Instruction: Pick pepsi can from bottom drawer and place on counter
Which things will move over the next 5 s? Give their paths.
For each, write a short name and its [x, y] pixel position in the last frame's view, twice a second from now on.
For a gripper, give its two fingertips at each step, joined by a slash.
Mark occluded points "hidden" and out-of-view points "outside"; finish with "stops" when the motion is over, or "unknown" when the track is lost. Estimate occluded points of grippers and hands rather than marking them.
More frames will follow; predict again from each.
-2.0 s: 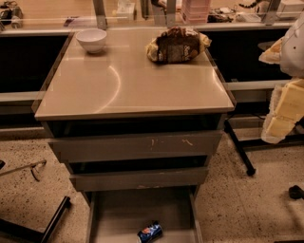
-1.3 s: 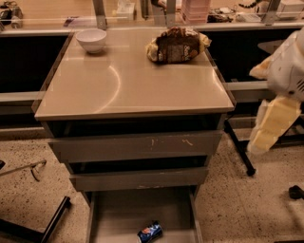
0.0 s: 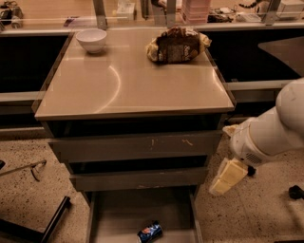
robot gripper with yellow padded fingers: [223, 129]/[213, 193] [209, 159]/[197, 216] [202, 166]/[188, 218] [202, 170]/[187, 221] [202, 182]/[185, 228] [199, 193]/[184, 235] [194, 197]/[182, 239] [185, 200]/[175, 241] [174, 205]/[167, 241] [166, 209]/[162, 241] [163, 209]/[158, 241]

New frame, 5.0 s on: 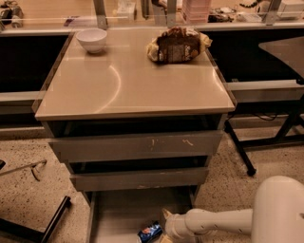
blue pepsi can: [150, 233] [150, 233] [150, 233] [148, 234] [147, 235] [147, 235] [148, 235] [145, 225] [144, 223] [144, 221] [143, 216]
robot gripper with yellow padded fingers: [163, 209]/[158, 241] [156, 212]/[153, 241] [153, 215]/[150, 241] [150, 220]/[148, 241] [147, 224]/[145, 241] [147, 225]/[145, 241] [148, 227]/[145, 241] [145, 216]/[142, 234] [144, 214]/[142, 233] [143, 212]/[142, 232] [143, 206]/[141, 229]

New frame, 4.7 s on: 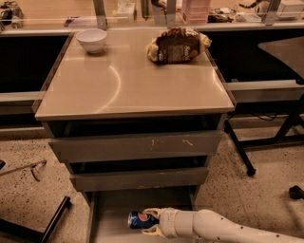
blue pepsi can: [143, 220] [143, 214] [142, 209] [142, 205] [138, 178] [134, 149] [133, 140] [133, 110] [134, 87] [135, 77] [133, 81]
robot gripper with yellow padded fingers: [143, 211]/[142, 232] [143, 204]/[141, 227] [142, 198]/[140, 222] [141, 193]/[139, 217] [136, 165]/[136, 191] [131, 136]/[132, 163] [130, 127]/[131, 154] [130, 97]/[132, 124] [132, 73]/[133, 99] [135, 63]/[135, 89] [133, 68]/[134, 93]

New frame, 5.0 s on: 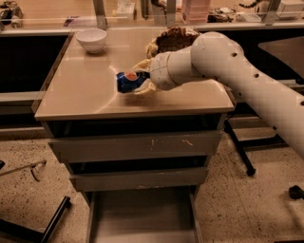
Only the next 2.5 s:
blue pepsi can: [133, 81] [133, 85] stops
robot gripper with yellow padded fingers: [133, 68]/[134, 93] [132, 71]/[133, 96] [132, 73]/[132, 97] [131, 69]/[133, 99] [132, 57]/[135, 105] [133, 49]/[136, 109]

